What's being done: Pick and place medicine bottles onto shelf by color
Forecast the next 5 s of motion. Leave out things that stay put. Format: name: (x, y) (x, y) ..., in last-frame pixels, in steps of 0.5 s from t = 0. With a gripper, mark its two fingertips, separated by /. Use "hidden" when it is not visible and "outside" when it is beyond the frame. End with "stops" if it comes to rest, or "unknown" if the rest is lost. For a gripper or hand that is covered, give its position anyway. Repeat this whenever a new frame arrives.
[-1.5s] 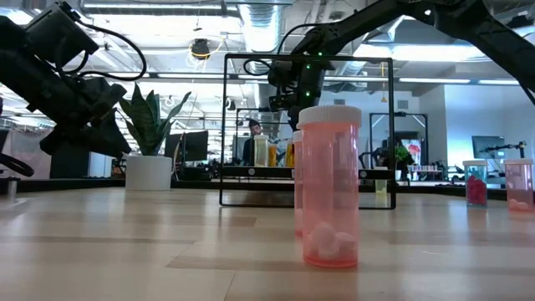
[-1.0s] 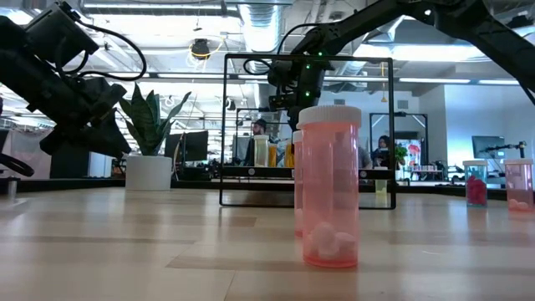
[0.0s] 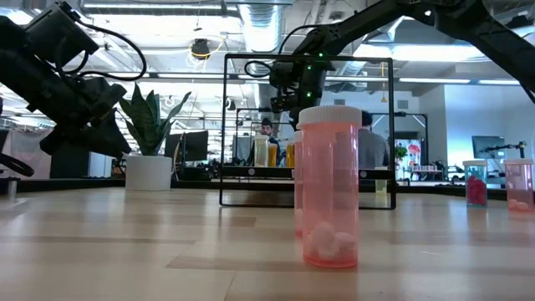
robot's right gripper: (295, 154)/(295, 153) (293, 154)/(294, 153) (291, 153)/(294, 153) (301, 150)/(308, 153) (319, 148)/(331, 154) (349, 156)/(367, 163) (365, 167)/(385, 171) (372, 172)/(392, 175) (384, 164)/(411, 167) (414, 161)/(448, 165) (442, 172)/(477, 175)

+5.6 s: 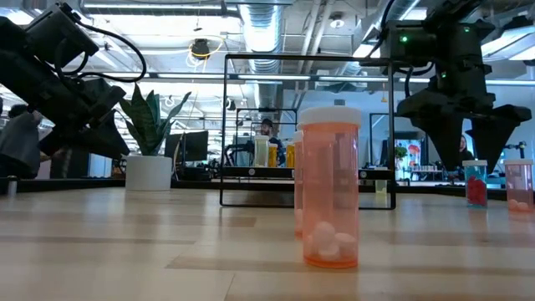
teal bottle with red pills: (476, 183) (474, 183) (471, 182) (450, 169) (429, 156) (384, 147) hidden hidden hidden (297, 152) (297, 152)
robot's right gripper: (452, 172)/(489, 175) (453, 173)/(482, 175) (457, 173)/(471, 174) (443, 163)/(457, 165) (419, 147)/(431, 148) (369, 138)/(378, 139) (333, 146)/(339, 146) (308, 147)/(313, 148) (300, 147)/(303, 148) (291, 148)/(293, 148) (292, 148)/(292, 148)

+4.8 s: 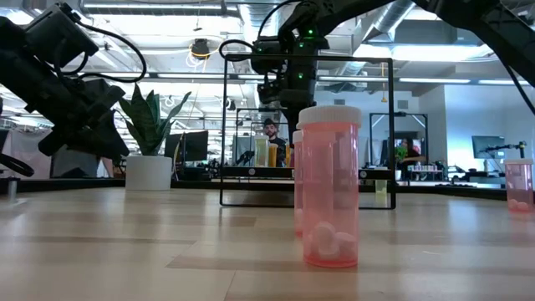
light green pill bottle: (381, 181) (381, 181) (381, 181) (381, 181) (381, 181) (381, 181) (381, 181) (381, 181) (381, 181) (381, 181) (375, 171)
robot's right gripper: (292, 148)/(293, 148) (292, 149)/(292, 149) (291, 149)/(291, 148) (290, 148)/(290, 148) (292, 141)/(294, 141) (310, 124)/(314, 126) (352, 126)/(360, 129) (375, 150)/(387, 152) (378, 178)/(394, 179) (368, 178)/(385, 180) (371, 178)/(380, 179)

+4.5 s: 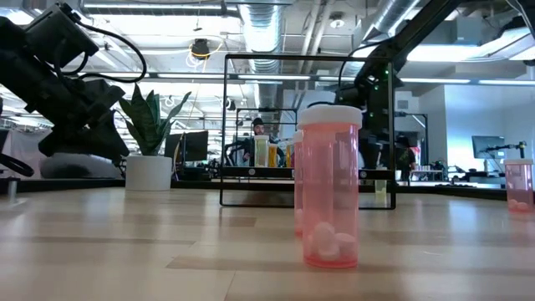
light green pill bottle: (381, 181) (375, 171) (369, 160) (364, 149) hidden hidden hidden hidden hidden hidden hidden
robot's right gripper: (368, 178)/(385, 180) (371, 178)/(380, 179) (375, 169)/(384, 170) (357, 144)/(365, 146) (333, 138)/(341, 139) (314, 141)/(321, 143) (301, 143)/(307, 144) (302, 144)/(308, 145) (300, 143)/(307, 145) (297, 149)/(304, 150) (295, 149)/(302, 151)

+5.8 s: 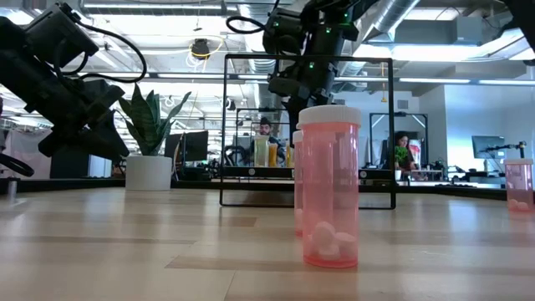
robot's right gripper: (290, 148)/(297, 149) (287, 146)/(295, 148) (288, 148)/(296, 150) (288, 148)/(295, 150) (288, 148)/(295, 150) (288, 152)/(295, 153) (290, 160)/(298, 161) (294, 161)/(303, 162) (310, 148)/(323, 150) (374, 106)/(391, 107) (459, 125)/(488, 124)

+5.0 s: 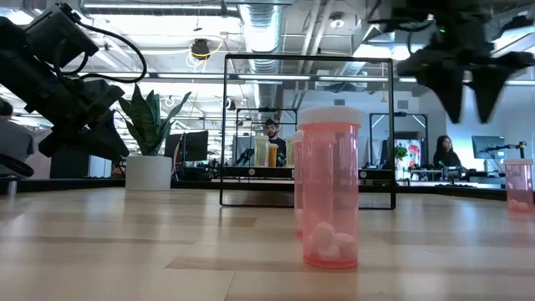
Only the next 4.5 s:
pink pill bottle: (519, 185) (519, 185) (519, 185) (519, 185) (519, 185) (519, 185) (517, 185) (509, 181) (478, 165) (428, 148)
robot's right gripper: (459, 125)/(488, 124) (503, 131)/outside (530, 135)/outside (519, 148)/outside (499, 153)/outside (497, 173)/(533, 172) (502, 181)/(531, 181) (500, 181)/(521, 181) (463, 161)/(480, 162) (416, 144)/(429, 146)

